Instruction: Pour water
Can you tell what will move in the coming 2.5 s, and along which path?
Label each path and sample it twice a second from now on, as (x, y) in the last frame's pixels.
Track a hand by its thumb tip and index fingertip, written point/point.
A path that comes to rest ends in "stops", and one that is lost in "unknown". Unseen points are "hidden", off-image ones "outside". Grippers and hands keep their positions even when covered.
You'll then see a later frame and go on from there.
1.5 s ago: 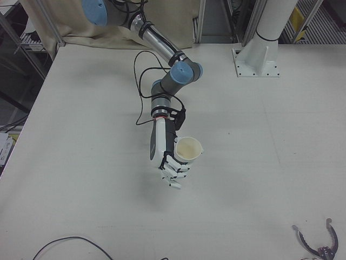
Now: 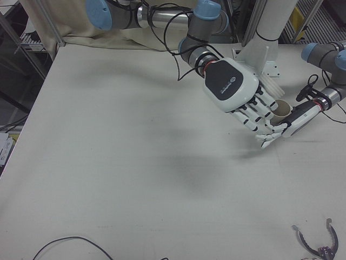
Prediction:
white stacked paper cup: (266, 88) (270, 95) (264, 98) (246, 98) (225, 101) (196, 126)
left robot hand: (265, 83)/(276, 108) (277, 88)/(286, 106) (275, 92)/(282, 107) (251, 93)/(257, 113) (227, 98)/(231, 121) (206, 128)/(203, 142)

